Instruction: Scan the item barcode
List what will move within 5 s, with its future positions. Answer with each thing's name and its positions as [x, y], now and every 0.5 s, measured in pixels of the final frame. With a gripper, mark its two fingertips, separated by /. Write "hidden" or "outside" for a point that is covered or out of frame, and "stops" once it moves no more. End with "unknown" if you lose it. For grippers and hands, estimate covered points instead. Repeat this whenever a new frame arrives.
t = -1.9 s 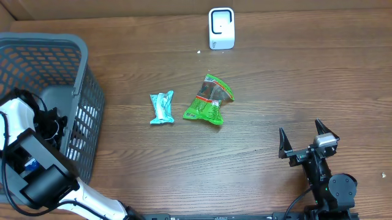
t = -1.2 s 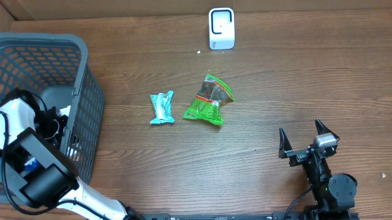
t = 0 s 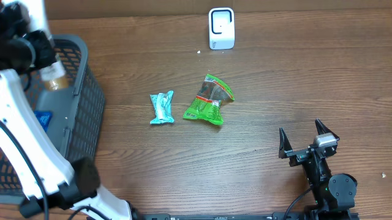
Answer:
white tube with gold cap: [42, 40] [145, 44] [244, 68] [252, 94] [256, 104] stops
robot's left gripper: [50, 51]/[51, 51] [151, 61]/[151, 61] [241, 78]/[241, 78] [252, 104]/[252, 104] [254, 108]/[269, 108] [216, 49]/[235, 50] [37, 58]/[70, 42] outside/[12, 78] [14, 129]/[46, 111] [27, 130]/[61, 122] [25, 132]/[58, 126]

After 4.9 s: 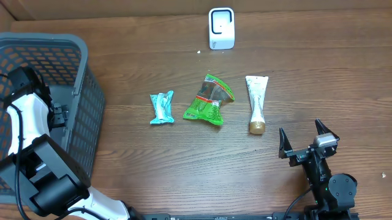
blue snack bar packet: hidden [35, 141] [37, 140] [42, 139] [42, 139] [41, 139] [40, 138] [44, 137] [69, 113] [68, 101] [53, 84]
robot's left gripper: [26, 130]/[60, 124] [32, 139]/[55, 133] [45, 139]/[46, 139] [35, 139]/[53, 136] [34, 128]/[57, 128] [30, 128]/[50, 126] [39, 130]/[42, 130] [52, 122]/[53, 122] [71, 106]/[71, 106] [67, 92]/[67, 92] [47, 71]/[47, 71]

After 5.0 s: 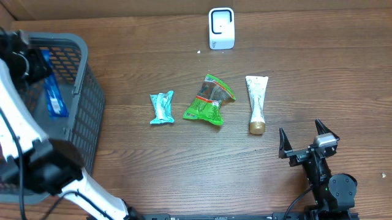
blue snack bar packet: [53, 84] [79, 68] [144, 78] [180, 101] [181, 113] [181, 120] stops
robot's left gripper: [47, 71]/[47, 71] [52, 48]/[52, 48] [154, 66]/[155, 66] [188, 95]/[188, 95] [171, 104]/[182, 101] [164, 80]/[186, 78] [127, 76]/[166, 78] [49, 91]/[94, 81] [45, 93]/[89, 82] stops

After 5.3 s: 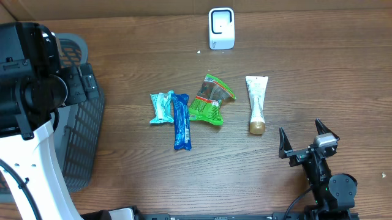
robot's right gripper: [281, 129]/[314, 120] [285, 126]/[319, 119] [290, 116]/[326, 108] [285, 109]/[321, 99] [274, 105]/[306, 95] [267, 78]/[296, 74] [269, 91]/[289, 92] [273, 90]/[273, 90] [266, 89]/[266, 89] [259, 97]/[259, 97] [252, 104]/[252, 104]

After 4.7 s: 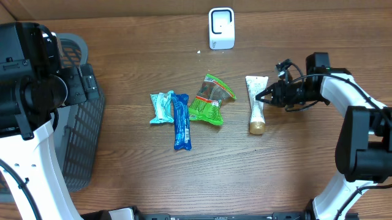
white tube with gold cap: [257, 105] [257, 106] [258, 106] [258, 106] [266, 99] [275, 92] [280, 87] [281, 90] [285, 96] [289, 96] [292, 97]
robot's right gripper: [255, 99]/[255, 99] [249, 107]/[249, 107] [256, 96]/[256, 96] [249, 101]/[249, 101] [255, 126]/[255, 126] [298, 105]/[298, 105] [280, 78]/[290, 83] [257, 76]/[267, 81] [265, 99]/[279, 104] [281, 78]/[301, 82] [295, 84]/[311, 86]

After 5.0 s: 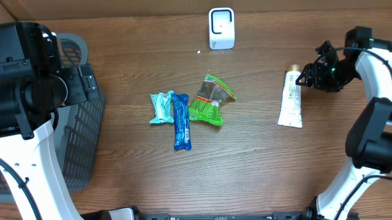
white tube with gold cap: [292, 97] [292, 97] [290, 97] [279, 45] hidden hidden [237, 14] [239, 17] [241, 21] [268, 29] [313, 58]
robot's right gripper: [295, 84]/[311, 86] [288, 94]/[298, 96] [288, 96]/[289, 96] [276, 43]/[277, 43] [252, 1]/[252, 0] [240, 7]/[240, 6] [235, 13]/[235, 12] [237, 13]/[237, 13] [240, 20]/[240, 20] [253, 19]/[254, 18] [321, 59]/[322, 60]

